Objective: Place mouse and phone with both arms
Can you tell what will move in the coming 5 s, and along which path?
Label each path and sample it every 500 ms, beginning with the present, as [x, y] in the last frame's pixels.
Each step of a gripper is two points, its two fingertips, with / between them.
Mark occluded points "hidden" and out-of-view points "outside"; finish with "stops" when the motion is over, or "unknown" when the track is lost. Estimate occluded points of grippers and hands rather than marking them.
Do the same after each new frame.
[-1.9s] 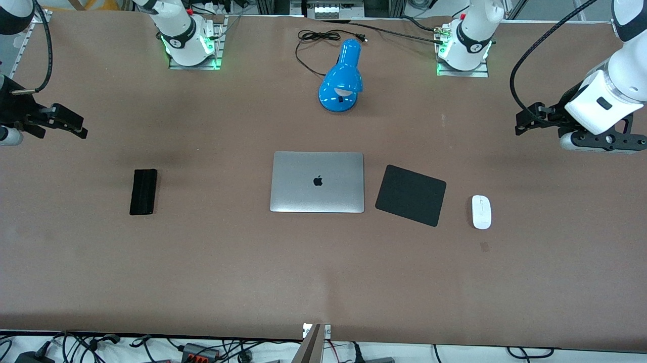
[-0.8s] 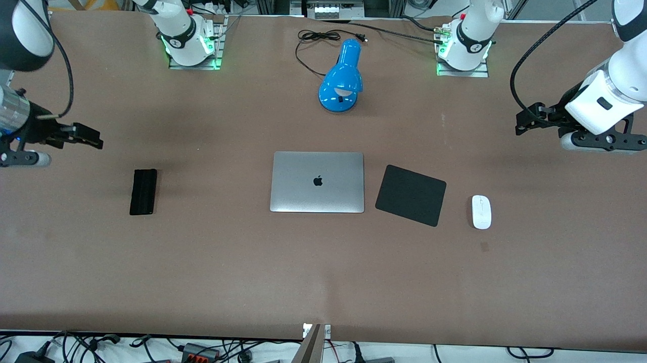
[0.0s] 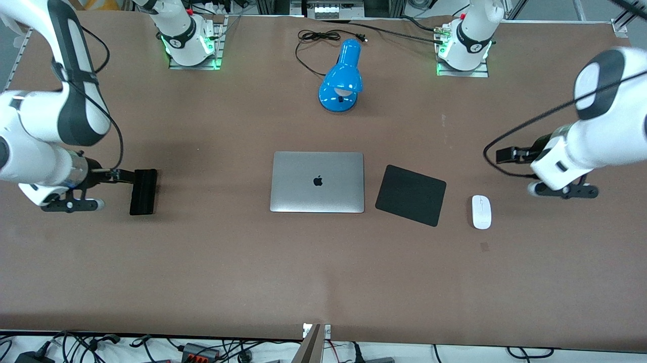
black phone: [144, 192] [144, 192] [144, 192] [144, 192] [144, 192] [144, 192] [153, 193] [187, 191] [227, 188] [246, 186] [248, 186]
white computer mouse: [481, 212] [481, 212] [481, 212] [481, 212] [481, 212] [481, 212] [481, 212] [465, 206] [444, 198] [429, 194] [421, 192]
robot's left gripper: [498, 160]/[533, 162] [474, 181]/[504, 182] [464, 190]/[492, 191] [468, 204]/[495, 204] [468, 206]/[495, 208] [468, 211]/[495, 214] [468, 210]/[495, 214] [471, 210]/[489, 213] [456, 202]/[473, 203] [409, 189]/[426, 190] [403, 190]/[420, 190]
robot's right gripper: [100, 180]/[131, 180] [113, 184]/[140, 186] [125, 186]/[151, 187] [129, 189]/[154, 190] [131, 190]/[156, 191] [133, 190]/[154, 191] [140, 192]/[161, 190] [187, 193]/[209, 192] [231, 187]/[252, 188] [234, 184]/[254, 185] [237, 185]/[258, 185]

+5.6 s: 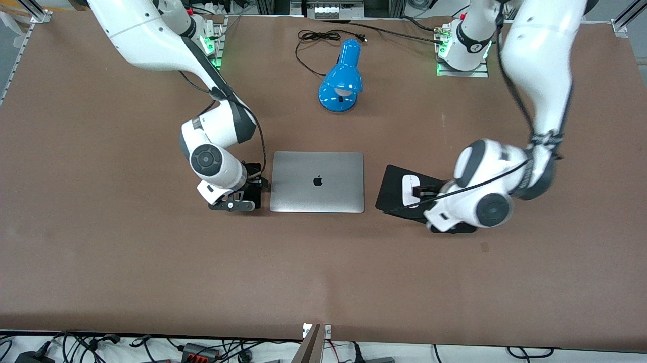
robot's left gripper: [418, 188]/[446, 188] [492, 169]/[525, 164] [504, 129]/[542, 126] [491, 123]/[528, 120] [496, 119]/[533, 119] [498, 116]/[537, 117] [497, 116]/[535, 117] [497, 114]/[536, 119] [497, 113]/[536, 119] [498, 117]/[537, 123] [500, 121]/[538, 127]
robot's right gripper: [233, 186]/[259, 187] [182, 184]/[214, 188] [109, 190]/[145, 194] [32, 180]/[73, 182] [20, 168]/[62, 168] [36, 150]/[76, 148] [42, 136]/[81, 134] [42, 136]/[81, 134] [40, 136]/[79, 135] [45, 136]/[83, 136] [47, 136]/[85, 135]

